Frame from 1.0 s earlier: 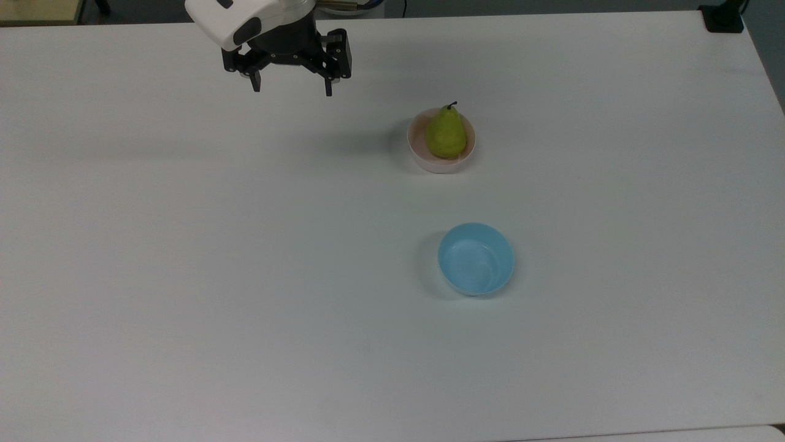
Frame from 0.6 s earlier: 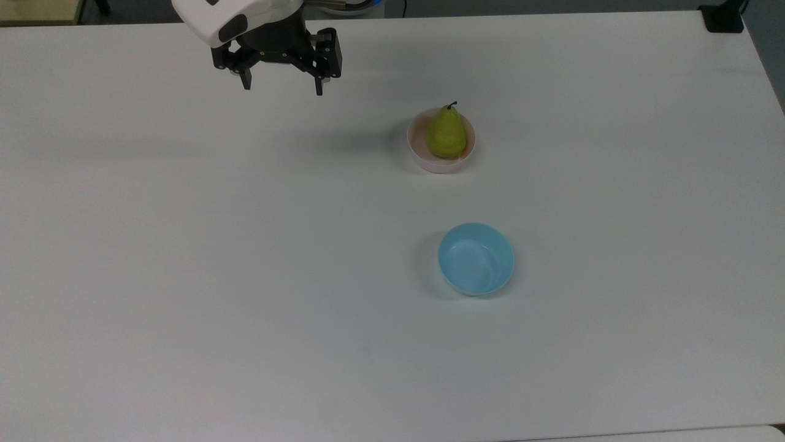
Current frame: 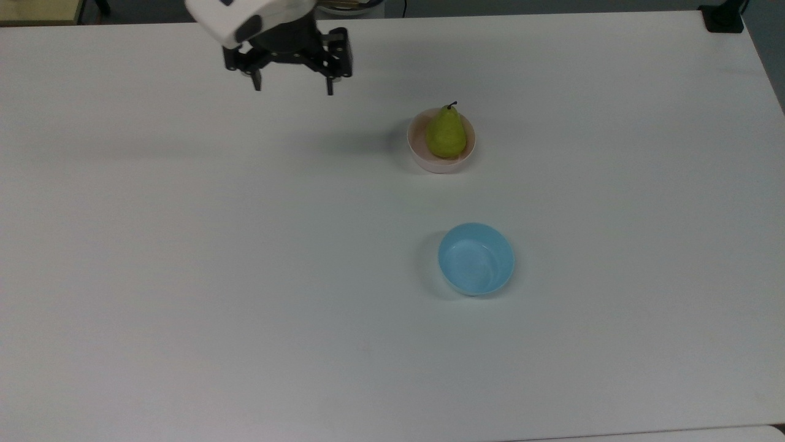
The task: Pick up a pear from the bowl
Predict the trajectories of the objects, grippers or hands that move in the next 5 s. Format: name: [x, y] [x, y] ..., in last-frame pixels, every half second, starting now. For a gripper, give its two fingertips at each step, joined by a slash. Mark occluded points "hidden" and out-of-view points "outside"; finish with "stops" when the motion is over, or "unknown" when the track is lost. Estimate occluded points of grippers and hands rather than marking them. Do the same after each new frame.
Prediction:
green pear: [446, 133] [446, 133] [446, 133] [443, 133] [444, 134] [423, 118] [333, 157] [319, 185] [321, 195] stops
gripper: [262, 86]/[327, 90] [381, 97]/[440, 88] [414, 128]/[462, 116] [420, 139]/[457, 128] [425, 141]/[455, 132] [410, 124]/[444, 116] [298, 152]/[335, 147] [297, 188]/[335, 183] [265, 173]/[323, 170] [184, 88]/[254, 94] [157, 73]/[227, 82]

